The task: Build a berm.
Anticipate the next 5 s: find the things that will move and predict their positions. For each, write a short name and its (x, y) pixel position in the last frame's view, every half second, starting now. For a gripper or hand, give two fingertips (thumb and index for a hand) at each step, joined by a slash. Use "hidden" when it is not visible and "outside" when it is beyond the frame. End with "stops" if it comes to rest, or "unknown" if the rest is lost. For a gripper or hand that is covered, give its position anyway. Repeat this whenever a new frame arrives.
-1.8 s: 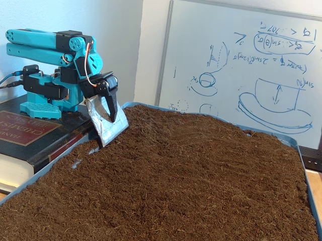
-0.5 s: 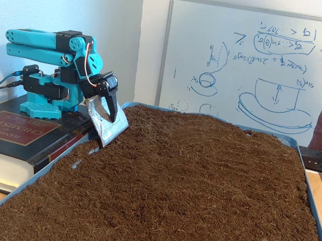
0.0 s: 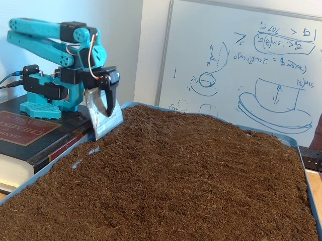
silver foil scoop: (104, 113) (125, 116) (139, 123) (145, 133) (158, 128) (170, 112) (163, 115) (151, 123) (140, 131) (143, 121) (151, 107)
robot gripper: (109, 116)/(104, 117) (130, 119)/(125, 120) (143, 128)/(138, 128) (149, 141)/(144, 139) (162, 136)/(157, 135) (175, 117)/(170, 118) (168, 120)/(163, 121) (156, 129)/(151, 129) (145, 138)/(139, 137) (149, 127)/(144, 127) (157, 111)/(152, 113)

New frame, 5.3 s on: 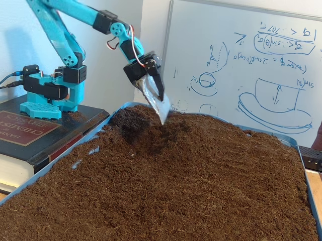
silver foil scoop: (155, 99) (138, 112) (132, 121) (144, 122) (155, 124) (164, 121) (180, 110) (183, 96) (164, 77) (129, 81) (126, 104)
robot gripper: (162, 101)/(157, 104) (145, 115)/(140, 117) (139, 123)/(134, 126) (151, 126)/(146, 128) (162, 128)/(157, 130) (172, 125)/(166, 127) (188, 115)/(183, 117) (189, 99)/(185, 101) (169, 79)/(165, 81) (132, 87)/(128, 87) (131, 108)/(127, 108)

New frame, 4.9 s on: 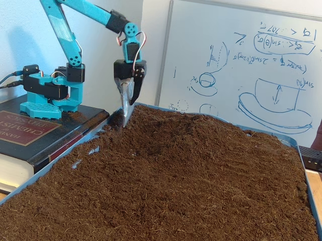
silver foil scoop: (126, 101) (127, 114) (136, 123) (145, 126) (151, 128) (160, 126) (172, 119) (182, 109) (157, 109) (124, 113) (110, 125)
robot gripper: (131, 105)/(126, 106) (132, 117)/(128, 118) (142, 124)/(137, 126) (152, 127)/(146, 130) (159, 128)/(153, 131) (168, 127)/(161, 130) (181, 122)/(174, 124) (190, 111)/(184, 113) (163, 109)/(159, 112) (132, 118)/(126, 119) (117, 131)/(111, 132)
human hand: outside outside outside outside outside outside (225, 120)/(215, 122) (205, 109)/(197, 113) outside outside outside

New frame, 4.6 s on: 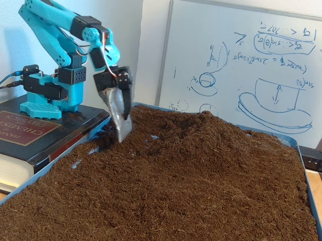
silver foil scoop: (118, 113) (108, 128) (104, 140) (124, 145) (139, 151) (147, 154) (159, 152) (182, 137) (179, 127) (134, 134) (104, 140)
robot gripper: (125, 120)/(120, 121) (115, 134)/(109, 135) (111, 147)/(105, 147) (133, 152)/(126, 152) (149, 156)/(142, 157) (157, 159)/(149, 160) (171, 157)/(162, 159) (193, 142)/(185, 145) (186, 132)/(181, 134) (141, 138)/(135, 138) (111, 144)/(105, 143)

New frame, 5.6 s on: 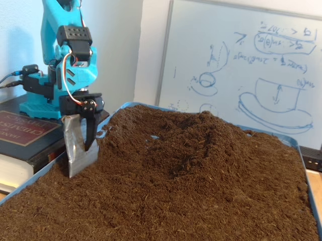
silver foil scoop: (80, 146) (94, 153) (111, 153) (111, 153) (107, 152) (120, 153) (138, 156) (155, 157) (161, 152) (165, 135) (158, 126)
robot gripper: (86, 151)/(80, 150) (102, 160)/(95, 159) (119, 161)/(113, 161) (119, 159)/(113, 159) (114, 157)/(108, 157) (127, 160)/(121, 159) (146, 165)/(139, 163) (165, 168)/(158, 166) (171, 162)/(164, 161) (175, 143)/(168, 143) (168, 132)/(162, 133)

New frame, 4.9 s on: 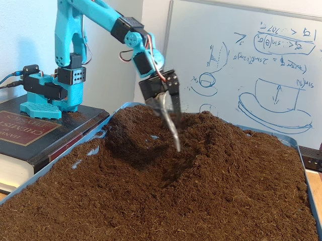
silver foil scoop: (168, 120) (142, 140) (147, 152) (164, 142) (188, 127) (207, 97) (231, 75) (256, 111) (256, 154) (242, 152) (224, 148)
robot gripper: (179, 127)/(172, 128) (149, 145)/(144, 146) (156, 155)/(149, 157) (174, 148)/(166, 149) (198, 132)/(192, 134) (216, 99)/(212, 101) (240, 75)/(236, 78) (265, 108)/(261, 112) (263, 151)/(259, 156) (250, 150)/(245, 154) (232, 148)/(227, 151)

